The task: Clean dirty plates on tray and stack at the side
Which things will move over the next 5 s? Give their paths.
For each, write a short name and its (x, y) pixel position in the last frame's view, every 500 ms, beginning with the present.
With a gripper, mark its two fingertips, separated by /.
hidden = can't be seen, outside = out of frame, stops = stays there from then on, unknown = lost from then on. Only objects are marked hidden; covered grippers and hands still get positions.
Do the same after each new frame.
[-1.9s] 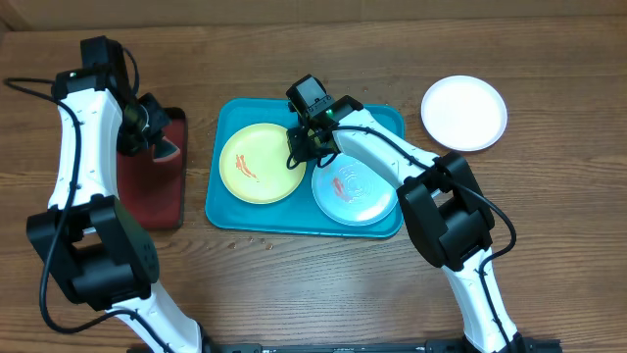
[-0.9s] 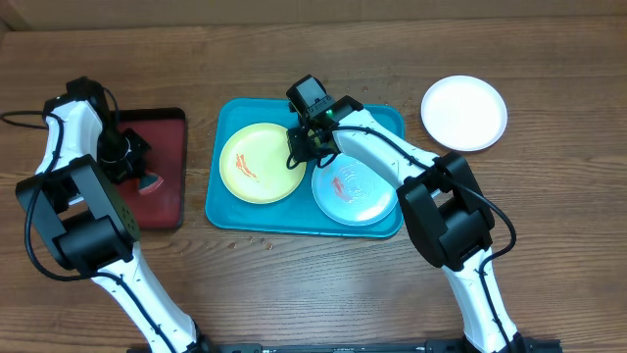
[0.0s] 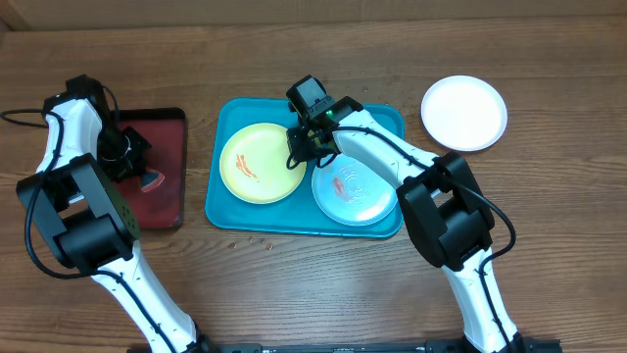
red and dark green sponge: (150, 178) (136, 152) (215, 132) (258, 151) (254, 167) (239, 158) (248, 163) (256, 166) (245, 142) (273, 146) (240, 155)
yellow plate: (262, 164) (262, 162) (260, 159) (259, 157) (259, 156) (259, 153) (261, 152) stops
robot's left gripper: (143, 174)/(143, 174) (132, 145)/(132, 145) (212, 123)/(212, 123) (261, 141)/(261, 140) (249, 160)/(249, 160) (232, 148)/(232, 148) (271, 148)/(271, 148) (242, 158)/(243, 158) (246, 126)/(247, 126) (279, 144)/(279, 144) (224, 155)/(225, 155)

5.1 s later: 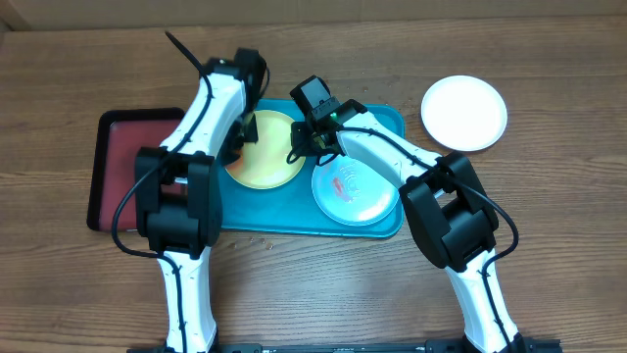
red and dark green sponge: (233, 157) (176, 120) (144, 168) (148, 170) stops
yellow plate: (265, 149) (265, 151) (257, 145) (261, 135) (276, 123) (309, 94) (325, 83) (324, 90) (371, 98) (418, 105) (464, 113)
robot's left gripper: (221, 148)/(221, 148) (165, 116)/(165, 116) (137, 160)/(137, 160) (131, 171)/(151, 152) (124, 177)/(157, 146) stops
robot's right gripper: (307, 145)/(307, 145) (306, 142)/(306, 142) (298, 128)/(298, 128) (302, 121)/(302, 121) (310, 105)/(310, 105) (346, 68)/(346, 68) (319, 54)/(319, 54) (350, 81)/(350, 81) (505, 62)/(505, 62) (510, 118)/(510, 118) (473, 112)/(499, 129)

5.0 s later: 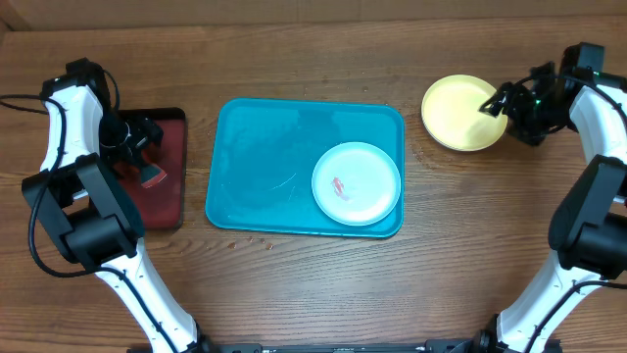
light blue plate: (356, 183) (356, 183) (356, 183) (356, 183) (354, 185) (329, 175) (312, 169) (312, 169) stops
robot's left gripper: (124, 177)/(157, 146) (124, 177)/(157, 146) (124, 177)/(157, 146) (124, 177)/(158, 146) (124, 177)/(157, 146) (133, 174)/(164, 142) (140, 172)/(170, 139) (142, 173)/(168, 143) (126, 177)/(154, 151) (133, 179)/(152, 161) (140, 169)/(145, 165)
robot's right gripper: (473, 112)/(499, 129) (375, 146)/(400, 138) (377, 164)/(399, 151) (379, 167)/(395, 158) (383, 172)/(393, 167) (373, 161)/(373, 160) (349, 159)/(359, 157) (350, 159)/(356, 158) (350, 158)/(354, 158) (349, 157)/(350, 157) (349, 157)/(349, 157)

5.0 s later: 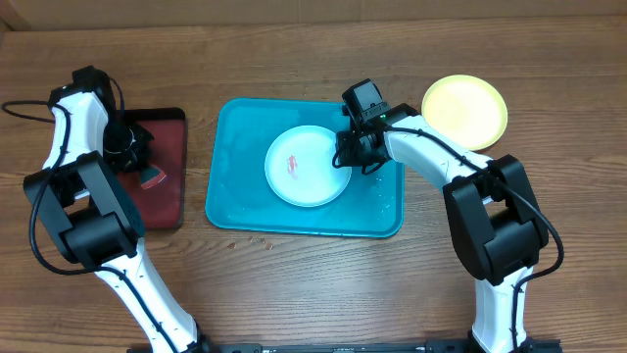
red and dark green sponge: (150, 174) (151, 176) (149, 176) (144, 173) (142, 178) (143, 178) (140, 177) (144, 187) (146, 188) (147, 187) (146, 181)
robot's left gripper: (140, 169)/(145, 165) (133, 195)/(163, 168) (134, 189)/(162, 163) (136, 160)/(137, 159) (131, 192)/(160, 168) (135, 188)/(160, 167) (131, 177)/(157, 157) (127, 189)/(163, 166) (133, 199)/(166, 181) (138, 200)/(165, 186) (151, 191)/(151, 190)

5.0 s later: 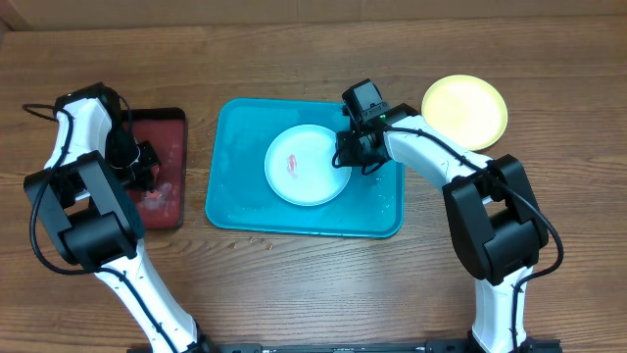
red and dark green sponge: (146, 181) (145, 175) (143, 170) (145, 173) (147, 175) (146, 167) (144, 151) (146, 153) (145, 157) (141, 157) (136, 158)
light blue plate: (308, 165) (308, 165) (308, 165) (308, 165) (308, 165) (307, 164) (306, 163) (305, 163) (302, 164) (295, 166) (288, 168)
robot's left gripper: (151, 191)/(151, 190) (149, 178)/(151, 177) (133, 171)/(158, 156) (132, 166)/(150, 156) (140, 168)/(150, 163) (142, 163)/(143, 163) (146, 142)/(146, 142) (142, 141)/(142, 141) (144, 149)/(145, 149) (147, 164)/(147, 164) (129, 144)/(130, 144)
robot's right gripper: (348, 158)/(350, 157) (348, 158)/(350, 157) (349, 158)/(350, 158) (349, 158)/(350, 158) (349, 159)/(351, 159) (349, 158)/(350, 158) (347, 157)/(347, 157) (346, 156)/(346, 156) (346, 156)/(346, 156) (345, 157)/(346, 157) (330, 161)/(330, 161)

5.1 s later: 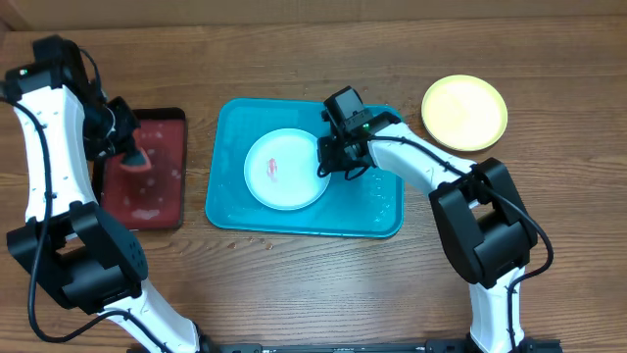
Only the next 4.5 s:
red and dark green sponge: (135, 158) (149, 156) (162, 153) (199, 145) (259, 144) (284, 164) (284, 168) (277, 169) (272, 170) (268, 172)
robot's left gripper: (132, 147)/(132, 147) (142, 148)/(142, 148) (158, 144)/(158, 144) (204, 133)/(204, 133) (263, 130)/(263, 130) (292, 162)/(296, 161) (278, 156)/(284, 154) (288, 161)/(288, 161) (279, 179)/(279, 179) (270, 156)/(270, 156)

